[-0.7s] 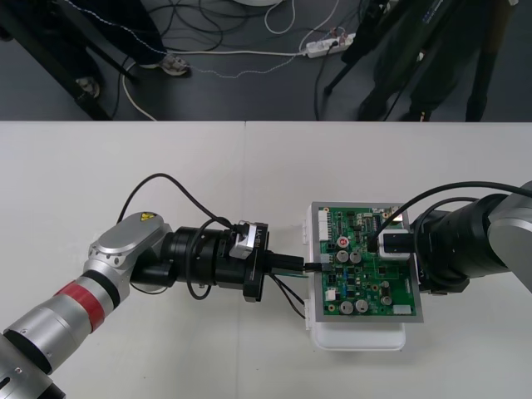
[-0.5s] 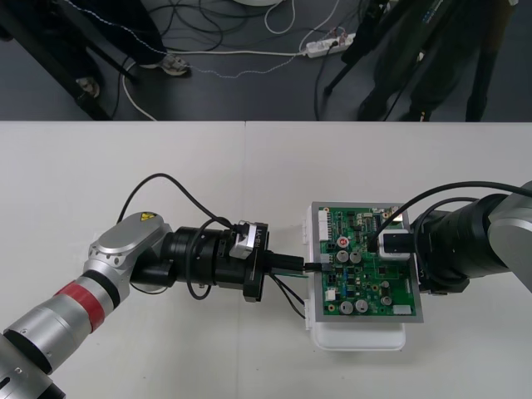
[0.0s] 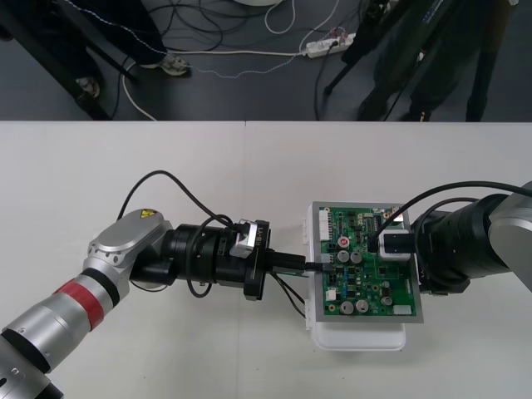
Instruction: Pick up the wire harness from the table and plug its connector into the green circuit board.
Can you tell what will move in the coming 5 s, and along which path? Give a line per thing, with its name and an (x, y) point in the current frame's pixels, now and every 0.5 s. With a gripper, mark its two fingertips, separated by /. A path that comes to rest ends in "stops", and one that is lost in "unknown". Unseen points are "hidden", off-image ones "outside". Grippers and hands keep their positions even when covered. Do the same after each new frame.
robot's left gripper: (300, 270)/(300, 269) (300, 269)/(300, 269) (301, 274)/(301, 273) (301, 274)/(301, 273) (304, 271)/(304, 270) (306, 270)/(306, 270) (306, 278)/(307, 259) (281, 272)/(282, 247) (213, 232)/(213, 208) (157, 177)/(157, 151) (134, 131)/(133, 99)
robot's right gripper: (414, 282)/(409, 230) (415, 282)/(410, 230) (414, 282)/(409, 231) (414, 282)/(409, 231) (414, 282)/(409, 231) (414, 283)/(409, 231) (413, 283)/(408, 232) (414, 283)/(408, 232) (437, 280)/(422, 225) (441, 260)/(426, 199) (446, 249)/(428, 178)

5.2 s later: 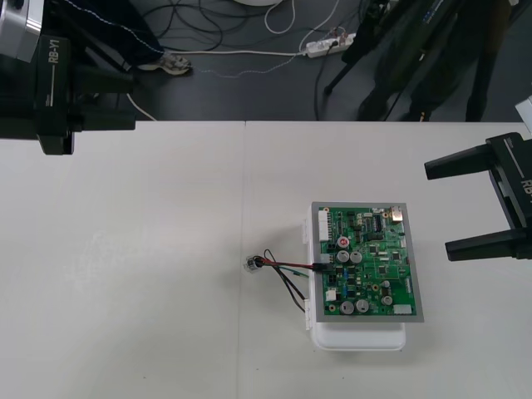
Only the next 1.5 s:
robot's right gripper: (444, 243)/(425, 173) (438, 251)/(417, 171) stops

